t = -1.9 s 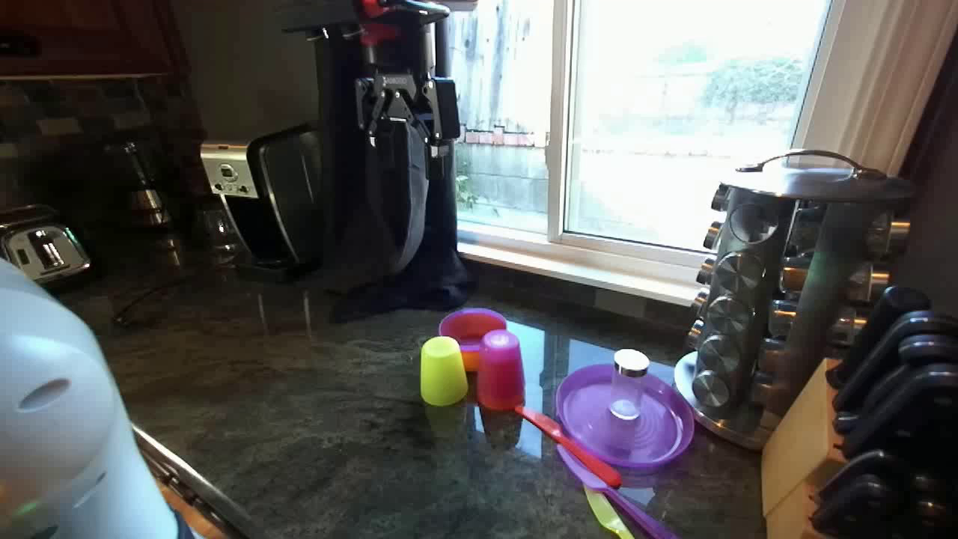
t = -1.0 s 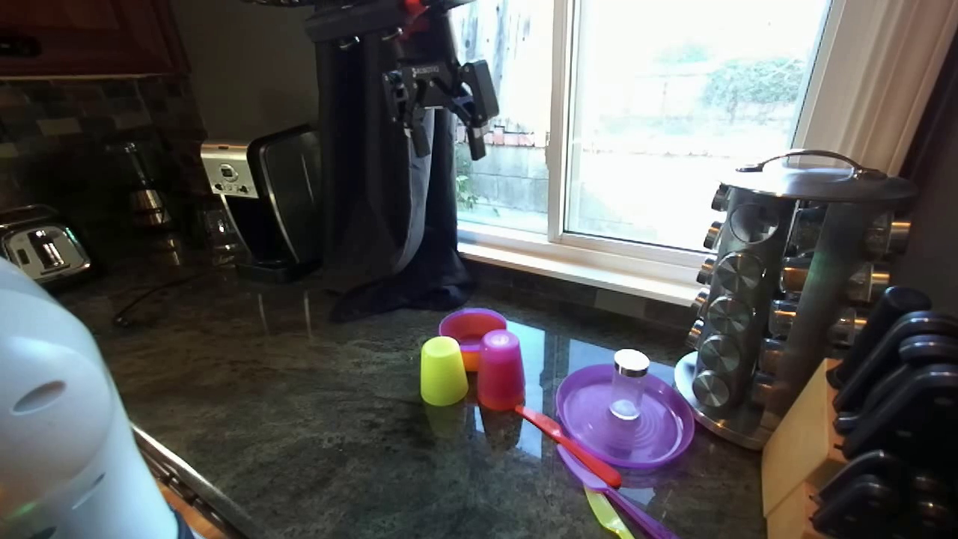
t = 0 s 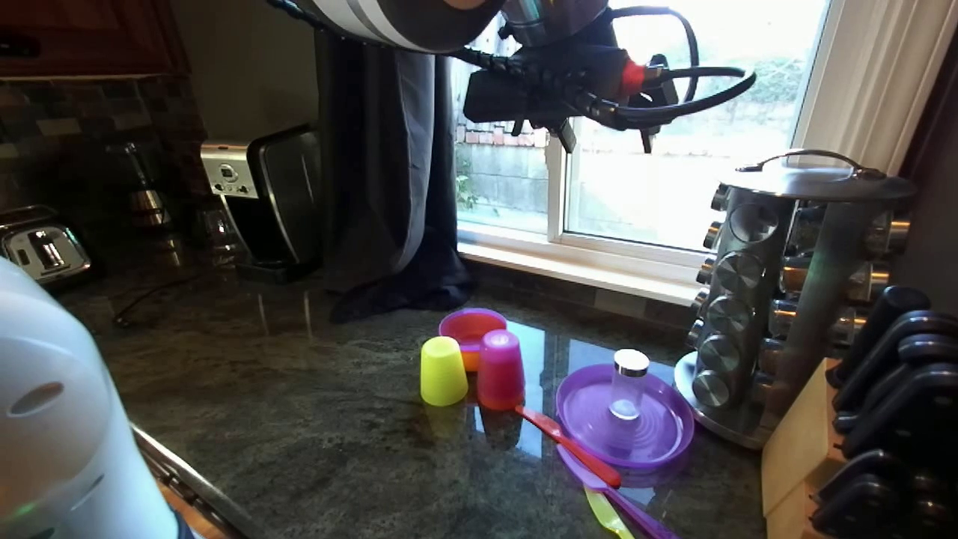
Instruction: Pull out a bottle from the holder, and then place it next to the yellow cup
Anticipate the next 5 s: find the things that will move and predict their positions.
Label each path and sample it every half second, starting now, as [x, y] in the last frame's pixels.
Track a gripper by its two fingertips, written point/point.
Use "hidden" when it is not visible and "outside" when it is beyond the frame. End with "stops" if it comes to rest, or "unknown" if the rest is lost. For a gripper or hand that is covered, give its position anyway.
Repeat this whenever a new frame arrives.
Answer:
gripper: [648, 148]/[575, 150] [678, 128]/[600, 133] [730, 209]/[641, 201] [720, 257]/[633, 245] [731, 265]/[642, 250] [757, 270]/[668, 253] [759, 268]/[670, 251] [751, 263]/[667, 246] [769, 262]/[684, 245] [753, 274]/[702, 263] [750, 273]/[708, 263]

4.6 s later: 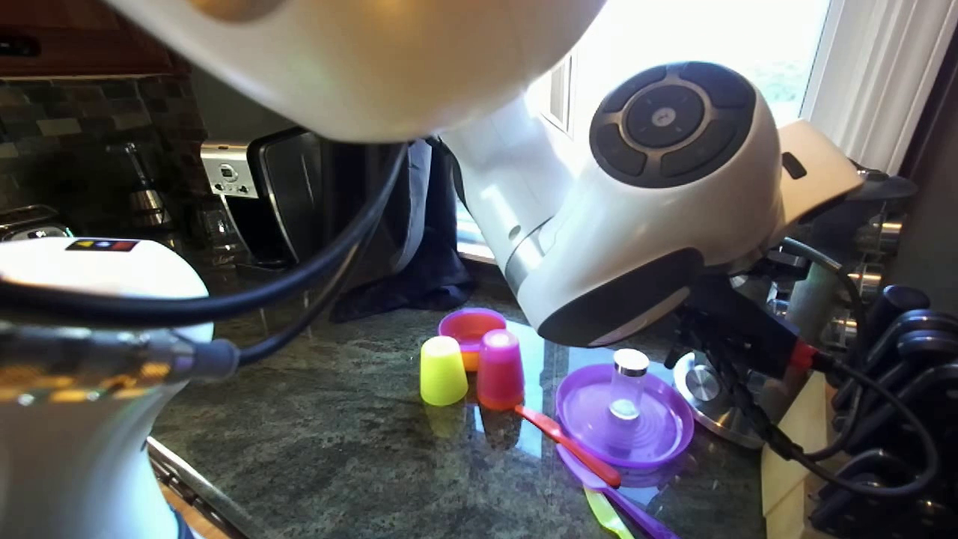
steel revolving spice rack: [789, 304] [790, 304] [792, 304] [786, 305] [774, 305] [771, 305] [763, 307] [754, 308] [746, 307] stops
purple plastic plate: [624, 416] [624, 416] [624, 416] [617, 416] [611, 416] [611, 416] [606, 416] [598, 416] [588, 416] stops
empty clear bottle with steel cap: [627, 385] [627, 385] [627, 385] [620, 385] [614, 385] [614, 385] [609, 385] [601, 385] [591, 385] stops
red plastic knife: [570, 446] [570, 446] [570, 446] [564, 447] [560, 449] [560, 449] [558, 451] [554, 454] [547, 458] stops
gripper: [749, 273]/[706, 263] [752, 274]/[709, 263] [754, 278]/[711, 268] [751, 280]/[706, 271] [736, 276]/[693, 267] [727, 275]/[685, 266] [716, 278]/[676, 266] [702, 276]/[663, 264] [697, 273]/[658, 262] [700, 270]/[659, 262] [705, 281]/[663, 270]

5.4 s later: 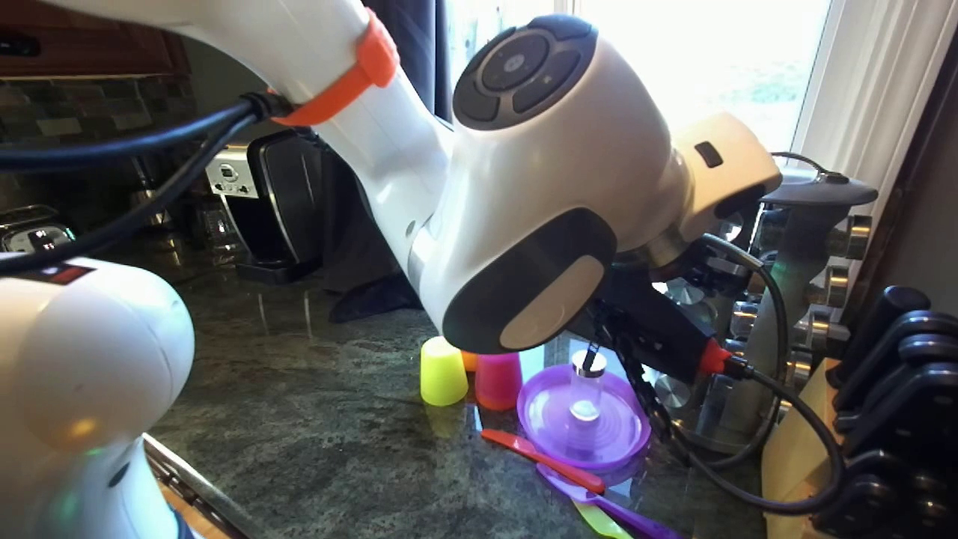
gripper: [707, 288]/[665, 276] [712, 290]/[669, 278] [734, 285]/[687, 280] [732, 286]/[684, 287] [728, 285]/[681, 287] [708, 283]/[664, 281] [711, 286]/[667, 283] [715, 294]/[667, 296] [705, 302]/[656, 305] [688, 297]/[642, 304] [697, 324]/[648, 330]

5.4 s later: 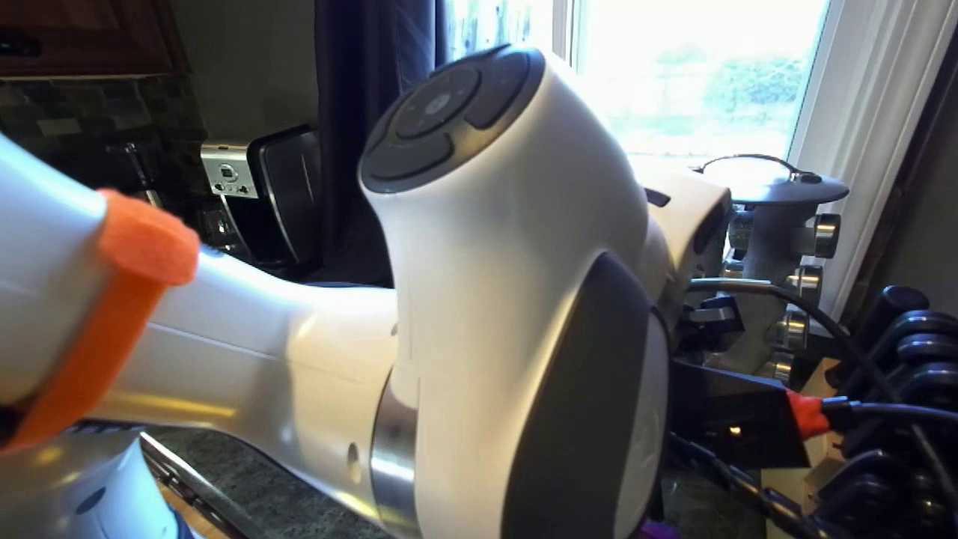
filled spice bottle with steel cap: hidden hidden hidden [629, 418] [623, 416] [617, 417] [615, 422] [609, 427] [562, 429] [517, 431] [499, 422]
gripper: [686, 352]/[639, 359] [671, 404]/[625, 411] [668, 427]/[622, 436] [648, 426]/[603, 440] [643, 401]/[602, 421] [635, 406]/[596, 429] [639, 398]/[603, 425] [624, 403]/[596, 435] [580, 394]/[562, 424] [526, 392]/[510, 415] [528, 389]/[513, 411]

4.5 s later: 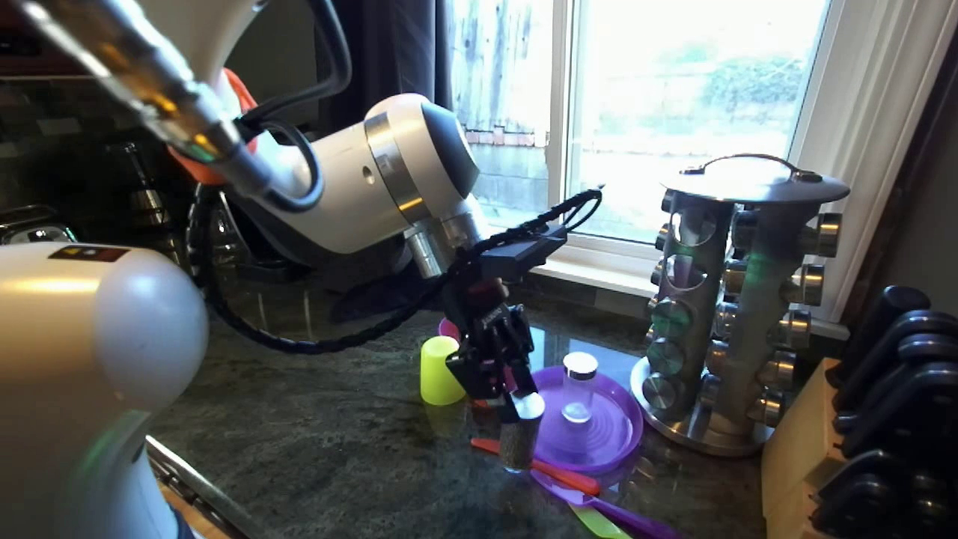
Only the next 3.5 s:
filled spice bottle with steel cap: [518, 431] [500, 422] [482, 413] [465, 405] [457, 400] stops
gripper: [529, 394]/[513, 417] [529, 389]/[513, 412] [494, 372]/[483, 391] [464, 371]/[456, 388] [456, 362]/[449, 377] [448, 358]/[432, 386] [434, 349]/[412, 374] [445, 287]/[408, 315]

